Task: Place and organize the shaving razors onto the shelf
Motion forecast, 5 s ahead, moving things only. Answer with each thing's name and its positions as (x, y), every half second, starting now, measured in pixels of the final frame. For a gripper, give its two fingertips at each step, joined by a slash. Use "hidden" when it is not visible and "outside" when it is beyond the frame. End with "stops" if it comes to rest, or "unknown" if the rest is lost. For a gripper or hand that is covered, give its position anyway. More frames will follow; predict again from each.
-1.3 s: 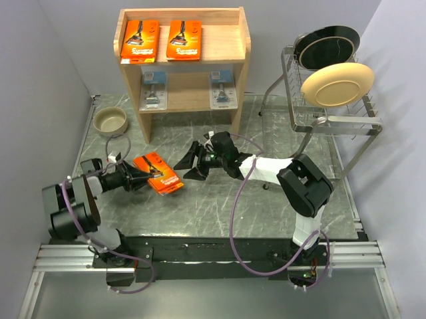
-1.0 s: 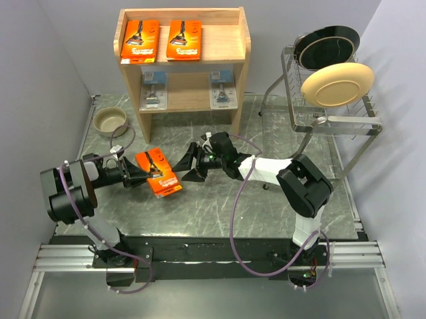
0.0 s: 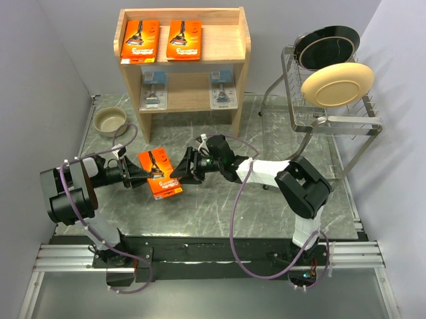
orange razor box: (160, 173) (161, 173) (162, 173) (162, 172) (161, 168) (163, 161) (174, 128) (198, 60) (216, 40) (223, 41) (226, 45)
robot's left gripper: (153, 177)/(152, 174) (152, 177)/(152, 174) (153, 176)/(153, 173) (153, 173)/(153, 170) (153, 173)/(152, 170) (153, 176)/(151, 164) (148, 162)/(148, 160) (152, 140)/(164, 160) (184, 126)/(195, 149) (195, 128)/(206, 152) (202, 125)/(213, 148)
robot's right gripper: (170, 176)/(177, 182) (169, 178)/(176, 183) (167, 180)/(175, 186) (169, 185)/(175, 190) (169, 184)/(174, 188) (173, 182)/(176, 183) (188, 151)/(190, 150) (216, 73)/(218, 74) (228, 56)/(230, 60) (233, 57)/(235, 61) (235, 52)/(240, 60)

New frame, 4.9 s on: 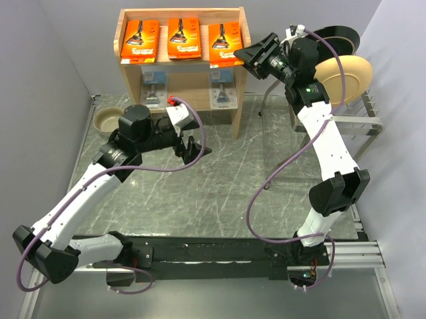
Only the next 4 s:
robot's left gripper: (201, 126)/(212, 149) (204, 101)/(220, 122) (213, 89)/(215, 92) (221, 79)/(221, 79) (225, 65)/(225, 65) (231, 60)/(231, 60) (223, 76)/(232, 84) (173, 114)/(190, 139) (127, 138)/(150, 144)
robot's right gripper: (235, 52)/(240, 60) (237, 56)/(242, 65) (241, 69)/(247, 78) (243, 90)/(249, 98) (245, 97)/(251, 105) (246, 99)/(252, 107) (248, 100)/(254, 109) (231, 102)/(246, 105) (225, 140)/(246, 135)

